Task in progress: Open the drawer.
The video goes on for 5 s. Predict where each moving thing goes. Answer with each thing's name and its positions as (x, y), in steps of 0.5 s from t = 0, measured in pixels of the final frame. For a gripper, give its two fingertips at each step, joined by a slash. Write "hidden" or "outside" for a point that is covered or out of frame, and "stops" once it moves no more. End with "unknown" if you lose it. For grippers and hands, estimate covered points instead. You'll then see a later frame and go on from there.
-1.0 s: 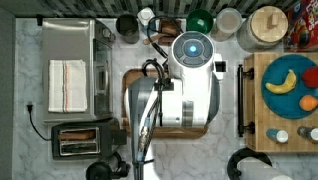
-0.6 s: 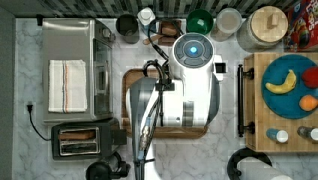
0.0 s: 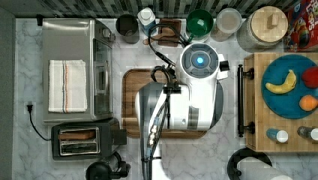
gripper: (199, 86)/(178, 73) (216, 96)/(192, 91) (242, 93)/(218, 92) (255, 95)/(231, 95) (260, 95)/(237, 96) (257, 94)/(234, 94) (248, 96)/(227, 96) (249, 99)/(227, 100) (249, 97)/(228, 96) (245, 97)/(224, 96) (242, 97)/(221, 95)

